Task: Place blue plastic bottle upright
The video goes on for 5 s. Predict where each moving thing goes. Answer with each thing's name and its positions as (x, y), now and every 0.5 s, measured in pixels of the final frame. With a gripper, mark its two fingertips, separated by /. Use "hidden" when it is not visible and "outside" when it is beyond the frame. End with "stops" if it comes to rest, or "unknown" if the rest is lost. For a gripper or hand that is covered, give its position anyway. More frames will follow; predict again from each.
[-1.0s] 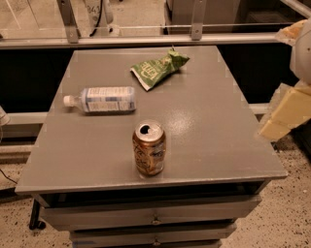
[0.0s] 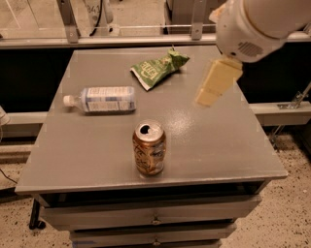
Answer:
clear plastic bottle with blue label: (103, 100) (103, 100) (103, 100) (103, 100) (103, 100) (103, 100) (103, 100) (103, 100) (106, 99) (112, 75) (118, 50)
robot gripper: (200, 108)/(204, 90) (152, 91)/(157, 75) (128, 92)/(133, 75) (112, 101)/(117, 80) (100, 112)/(106, 89) (91, 119)/(98, 95) (90, 120)/(96, 97) (89, 120)/(94, 98) (92, 116)/(96, 97) (95, 89)/(100, 71) (98, 62)/(104, 46)

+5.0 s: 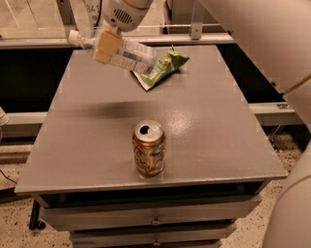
clear plastic bottle with blue label: (118, 50) (117, 43) (116, 36) (116, 37) (114, 49) (113, 58) (117, 67) (122, 79) (127, 91) stops
robot gripper: (98, 62)/(104, 46) (96, 49)/(104, 34) (94, 36)/(105, 22) (95, 33)/(107, 17) (96, 47)/(109, 28) (97, 58)/(109, 38) (101, 66)/(114, 47) (107, 77)/(120, 59) (113, 88)/(125, 71) stops

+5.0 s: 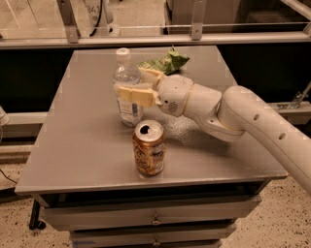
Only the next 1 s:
robot gripper: (115, 89)/(127, 71) (113, 97)/(139, 66) (112, 105)/(150, 60)

